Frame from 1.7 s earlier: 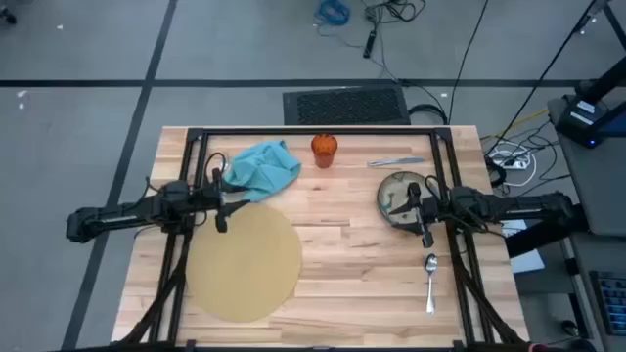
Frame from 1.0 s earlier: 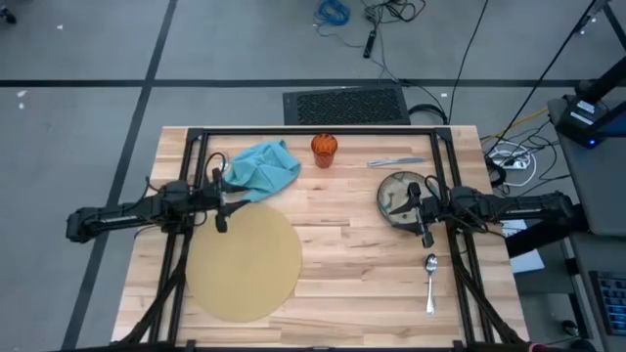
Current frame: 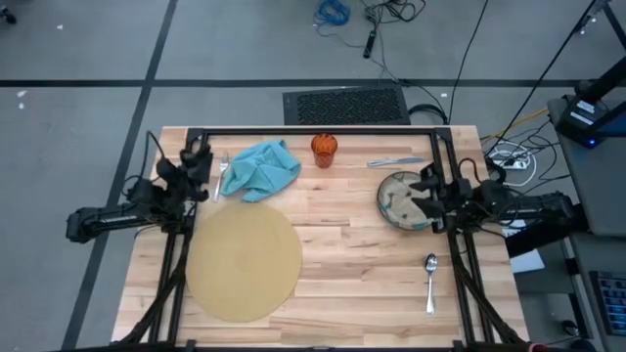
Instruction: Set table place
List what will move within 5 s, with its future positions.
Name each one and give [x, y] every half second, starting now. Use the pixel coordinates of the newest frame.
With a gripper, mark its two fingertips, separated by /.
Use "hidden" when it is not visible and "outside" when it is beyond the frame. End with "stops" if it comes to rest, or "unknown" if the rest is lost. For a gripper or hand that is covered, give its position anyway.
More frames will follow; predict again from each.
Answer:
robot's left gripper: [213, 147]/[215, 154] [201, 126]/[205, 134] [209, 117]/[214, 127] [238, 118]/[246, 129] [271, 157]/[277, 167] [257, 210]/[258, 220] [236, 223]/[240, 233] [215, 219]/[221, 227] [222, 215]/[230, 221] [221, 204]/[229, 209] [224, 207]/[232, 212]
robot's right gripper: [410, 198]/[408, 186] [404, 176]/[403, 165] [367, 143]/[371, 134] [346, 147]/[351, 139] [368, 151]/[374, 144] [368, 163]/[373, 156] [363, 183]/[367, 175] [361, 206]/[365, 197] [361, 216]/[364, 206] [362, 217]/[365, 207] [362, 222]/[365, 212]

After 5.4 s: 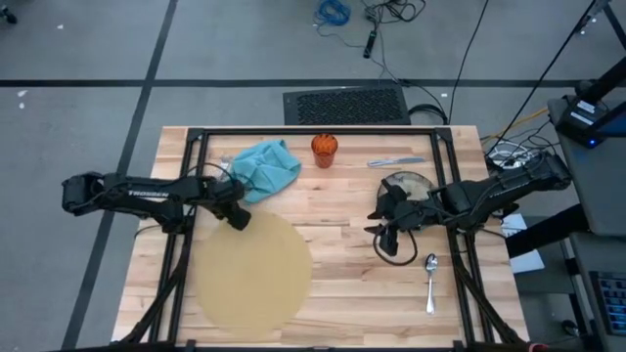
round tan placemat: [252, 272] [271, 291] [271, 291] [279, 287] [293, 279] [309, 264] [321, 266] stops
robot's left gripper: [237, 221]/[241, 223] [280, 227]/[280, 227] [270, 258]/[270, 258] [251, 310]/[251, 310] [274, 297]/[274, 297] [294, 281]/[294, 281] [306, 286]/[306, 286] [291, 267]/[291, 268] [343, 205]/[345, 206] [370, 192]/[373, 193] [370, 207]/[371, 209]
robot's right gripper: [365, 229]/[367, 219] [366, 230]/[369, 220] [368, 236]/[370, 226] [368, 234]/[370, 224] [367, 235]/[370, 224] [370, 234]/[373, 224] [375, 233]/[378, 223] [375, 227]/[379, 216] [390, 197]/[403, 186] [412, 184]/[427, 176] [421, 189]/[421, 189]

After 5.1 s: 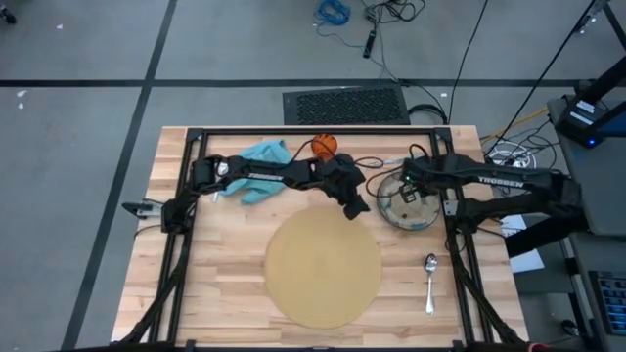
round tan placemat: [324, 267] [324, 267] [324, 267] [324, 267] [324, 267] [324, 267] [324, 267] [324, 267] [319, 271] [314, 275] [314, 275]
patterned ceramic plate: [409, 200] [409, 200] [406, 201] [389, 205] [380, 206] [380, 206] [380, 206] [380, 206] [370, 207] [358, 207] [360, 207]
robot's left gripper: [367, 210]/[369, 212] [358, 221]/[359, 224] [356, 221]/[357, 225] [345, 220]/[346, 224] [343, 198]/[345, 200] [344, 196]/[348, 198] [342, 201]/[347, 204] [347, 205]/[352, 209] [347, 204]/[352, 208] [340, 198]/[346, 203] [324, 196]/[330, 202]
robot's right gripper: [424, 188]/[424, 187] [441, 190]/[441, 190] [439, 196]/[439, 196] [415, 201]/[415, 201] [418, 199]/[418, 199] [417, 200]/[417, 200] [420, 208]/[420, 208] [419, 208]/[419, 208] [416, 209]/[416, 209] [401, 210]/[401, 210] [403, 197]/[403, 197]

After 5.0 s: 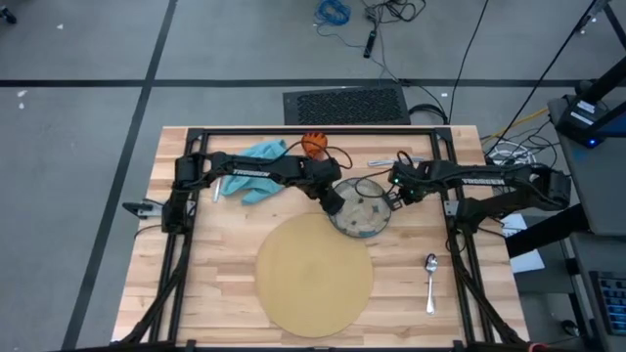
patterned ceramic plate: [360, 207] [360, 207] [361, 209] [367, 222] [363, 225] [350, 231] [327, 257] [307, 285] stops
robot's left gripper: [325, 195]/[330, 201] [327, 197]/[333, 202] [331, 201]/[336, 205] [348, 200]/[348, 200] [350, 199]/[350, 199] [345, 204]/[345, 204] [315, 224]/[315, 224] [302, 257]/[302, 257] [301, 264]/[301, 264] [299, 256]/[299, 256] [299, 250]/[300, 256]
robot's right gripper: [404, 198]/[404, 198] [398, 191]/[398, 191] [387, 191]/[387, 191] [388, 194]/[388, 194] [390, 199]/[390, 199] [387, 210]/[392, 204] [383, 214]/[388, 206] [380, 216]/[385, 208] stops

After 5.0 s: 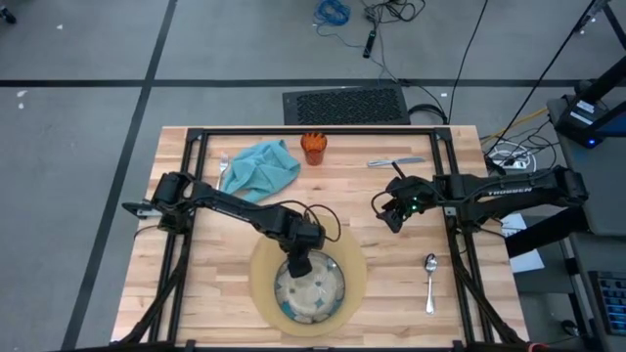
robot's left gripper: [298, 249]/[300, 256] [285, 218]/[288, 225] [250, 182]/[256, 188] [255, 181]/[260, 185] [260, 184]/[264, 188] [256, 185]/[258, 188] [272, 182]/[272, 182] [264, 164]/[269, 168] [252, 171]/[262, 176] [250, 173]/[259, 178] [264, 186]/[264, 186]
robot's right gripper: [377, 216]/[382, 208] [364, 209]/[367, 202] [346, 207]/[348, 197] [336, 209]/[339, 199] stops

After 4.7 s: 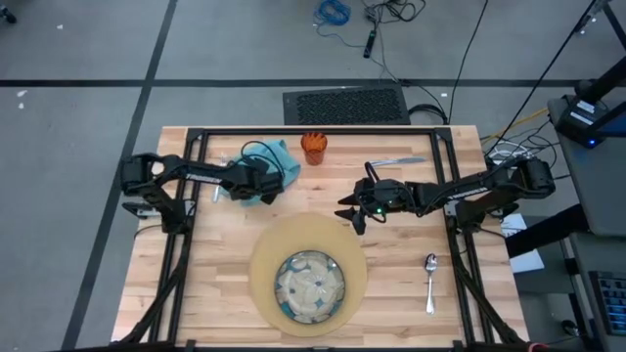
turquoise cloth napkin: [261, 171] [273, 184] [280, 207] [280, 207] [280, 207] [280, 207] [279, 207] [280, 208] [286, 214] [291, 218] [292, 218]
robot's left gripper: [251, 176]/[256, 180] [277, 203]/[277, 203] [275, 233]/[275, 233] [274, 234]/[274, 234] [274, 233]/[274, 233] [276, 233]/[276, 233] [275, 235]/[275, 235] [277, 233]/[277, 233] [292, 237]/[295, 247] [293, 200]/[298, 212] [301, 188]/[303, 200]
robot's right gripper: [335, 212]/[338, 202] [336, 220]/[337, 209] [330, 211]/[334, 201] [316, 206]/[319, 194] [315, 204]/[317, 192] [312, 202]/[313, 194] [308, 200]/[309, 192] [312, 197]/[312, 197] [336, 213]/[336, 213] [353, 228]/[353, 228] [355, 228]/[355, 228]

